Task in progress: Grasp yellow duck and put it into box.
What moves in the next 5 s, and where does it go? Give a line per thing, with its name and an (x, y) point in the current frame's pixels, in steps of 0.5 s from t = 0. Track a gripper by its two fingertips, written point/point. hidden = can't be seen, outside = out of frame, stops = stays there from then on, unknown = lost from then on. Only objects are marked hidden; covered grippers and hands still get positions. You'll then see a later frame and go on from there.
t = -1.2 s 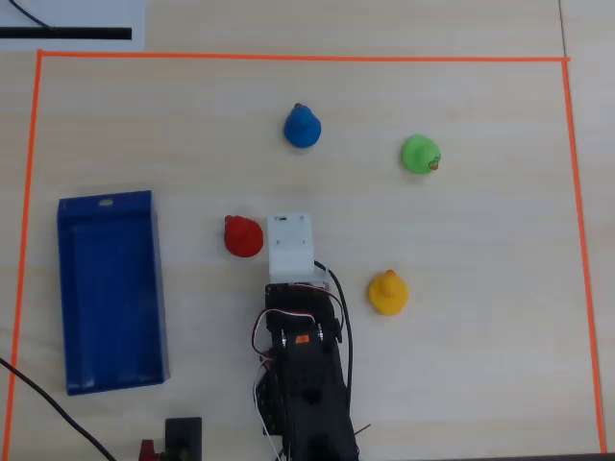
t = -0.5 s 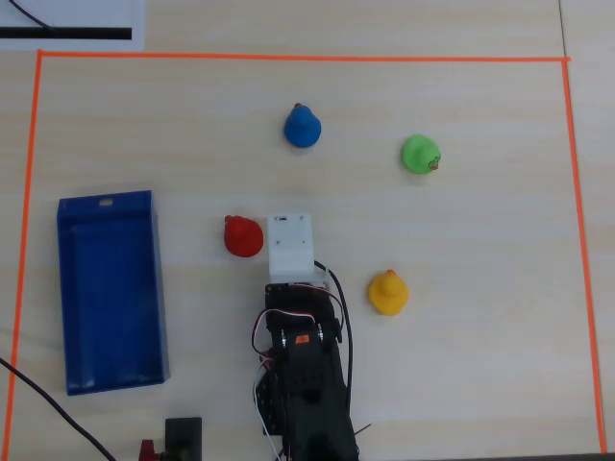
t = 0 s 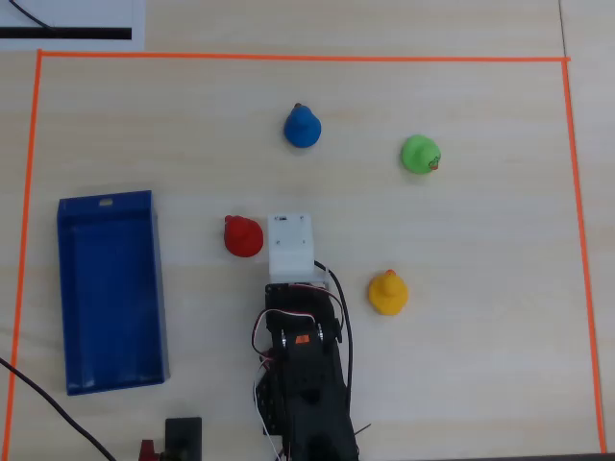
gripper: (294, 288)/(294, 288) (294, 288)/(294, 288) (294, 288)/(294, 288) (296, 288)/(296, 288) (296, 288)/(296, 288) (302, 265)/(290, 264) (320, 228)/(283, 221) (440, 203)/(404, 176) (429, 283)/(399, 251) (409, 294)/(375, 265) (410, 300)/(399, 291)

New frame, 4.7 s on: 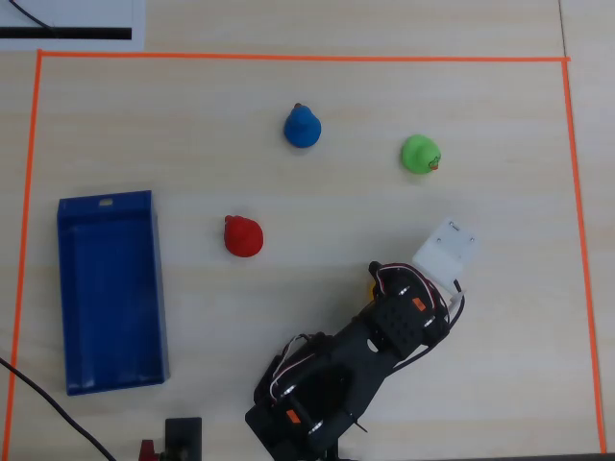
yellow rubber duck: (388, 293) hidden hidden hidden hidden (110, 329) (90, 315) (96, 314) stops
gripper: (412, 298)/(379, 269) (411, 300)/(406, 296) (400, 279)/(396, 276) (287, 266)/(281, 266) (189, 323)/(184, 326) (106, 316)/(100, 319) (85, 301)/(74, 307) (90, 292)/(71, 302) (189, 218)/(189, 218) (299, 288)/(299, 288) (291, 289)/(291, 289)

